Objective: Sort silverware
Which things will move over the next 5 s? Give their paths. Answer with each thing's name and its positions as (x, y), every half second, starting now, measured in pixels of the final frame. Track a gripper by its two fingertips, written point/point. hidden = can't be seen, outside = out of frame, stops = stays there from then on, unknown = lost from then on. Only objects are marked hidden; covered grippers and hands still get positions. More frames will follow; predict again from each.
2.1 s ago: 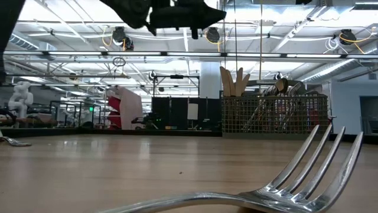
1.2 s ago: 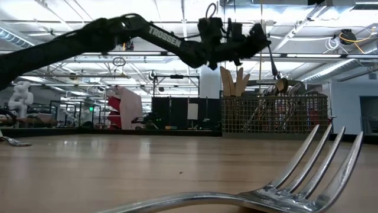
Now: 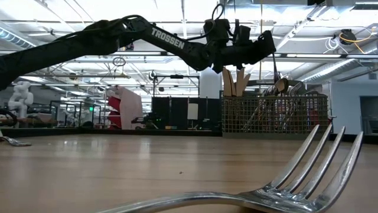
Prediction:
metal fork: (275, 68) (269, 74) (261, 100) (257, 108) (256, 109) (256, 109) (256, 109) (256, 109) (256, 109) (256, 109) (255, 105)
robot's left gripper: (275, 47)/(277, 46) (273, 51)/(277, 49) (268, 54)/(273, 51) (245, 55)/(250, 53) (216, 40)/(219, 37) (187, 16)/(190, 12) stops
robot's right gripper: outside outside outside outside (262, 35)/(267, 40) (254, 68)/(260, 72) (253, 79)/(258, 84) (259, 83)/(265, 87) (260, 83)/(266, 87) (262, 86)/(267, 89) (261, 85)/(262, 85)

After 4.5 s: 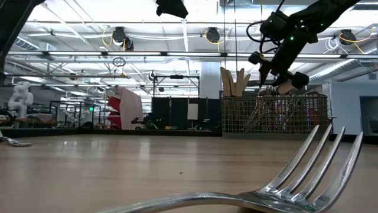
metal fork: (256, 109) (255, 105) (254, 101) (255, 101) (257, 102) (258, 98) (260, 82) (268, 72) (279, 71) (289, 70) (290, 85)
robot's left gripper: (186, 18)/(188, 15) (186, 17)/(188, 14) (186, 17)/(188, 14) (187, 16)/(190, 13) (197, 26)/(198, 22) (218, 65)/(219, 61) (229, 61)/(230, 59) (228, 62)/(230, 59) (228, 62)/(230, 59) (229, 62)/(231, 59) (225, 55)/(226, 52)
robot's right gripper: (262, 86)/(267, 89) (261, 85)/(262, 85) (260, 81)/(260, 81) (263, 77)/(263, 77) (264, 82)/(264, 82) (262, 79)/(262, 79) (264, 58)/(264, 58) (277, 41)/(277, 41) (292, 36)/(292, 36) (295, 43)/(295, 43) (291, 65)/(291, 65)

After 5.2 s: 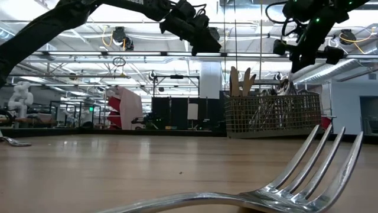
metal fork: (289, 92) (287, 103) (287, 103) (287, 103) (287, 103) (287, 103) (281, 105) stops
grey cutlery basket: (273, 115) (273, 115) (273, 115) (273, 115) (273, 115) (273, 115) (266, 117) stops
robot's left gripper: (220, 51)/(221, 47) (218, 51)/(219, 48) (217, 52)/(218, 49) (214, 56)/(215, 53) (213, 57)/(214, 53) (213, 57)/(214, 53) (214, 57)/(214, 53) (214, 57)/(214, 53) (213, 54)/(214, 50) (204, 34)/(204, 29) (194, 34)/(194, 29)
robot's right gripper: (293, 71)/(293, 71) (287, 66)/(298, 69) (304, 67)/(318, 70) (312, 82)/(327, 83) (307, 98)/(322, 98) (307, 99)/(316, 100) (304, 99)/(313, 100) (301, 88)/(309, 90) (285, 56)/(291, 61) (259, 24)/(261, 32) (248, 59)/(250, 65)

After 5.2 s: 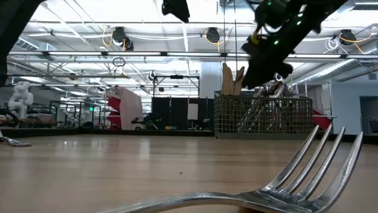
metal fork: (7, 141) (7, 141) (7, 141) (7, 141) (7, 141) (7, 141) (9, 141) (12, 141) (15, 141) hidden hidden
robot's left gripper: (187, 24)/(188, 19) (174, 4)/outside (169, 7)/(169, 3) outside outside (51, 79)/(37, 75) (19, 127)/outside (8, 142)/outside (1, 146)/outside (94, 105)/(93, 105) outside
robot's right gripper: (244, 84)/(249, 87) (226, 108)/(229, 109) (229, 111)/(229, 111) (212, 109)/(212, 109) (219, 13)/(219, 13) outside outside outside outside outside outside

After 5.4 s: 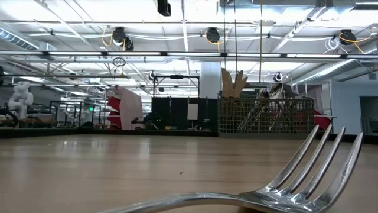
metal fork: hidden hidden hidden hidden hidden hidden (276, 27) (284, 63) (283, 87) (282, 100) (284, 108)
robot's right gripper: outside outside outside outside outside outside (270, 12)/(270, 12) (280, 45)/(280, 45) (277, 73)/(277, 73) (276, 85)/(277, 84) (277, 81)/(283, 79)

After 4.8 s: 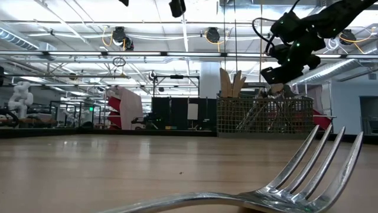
metal fork: (239, 196) (239, 196) (239, 196) (239, 196) (239, 196) (239, 196) (239, 196) (208, 186) (209, 63) (194, 8) hidden
robot's left gripper: outside outside (185, 23)/(182, 6) (177, 12)/outside (170, 9)/outside (165, 129)/(176, 107) (198, 159)/(237, 159) outside (233, 60)/(234, 58) outside outside
robot's right gripper: (276, 85)/(281, 83) (276, 68)/(284, 68) (251, 20)/(252, 27) outside outside outside outside outside outside outside outside

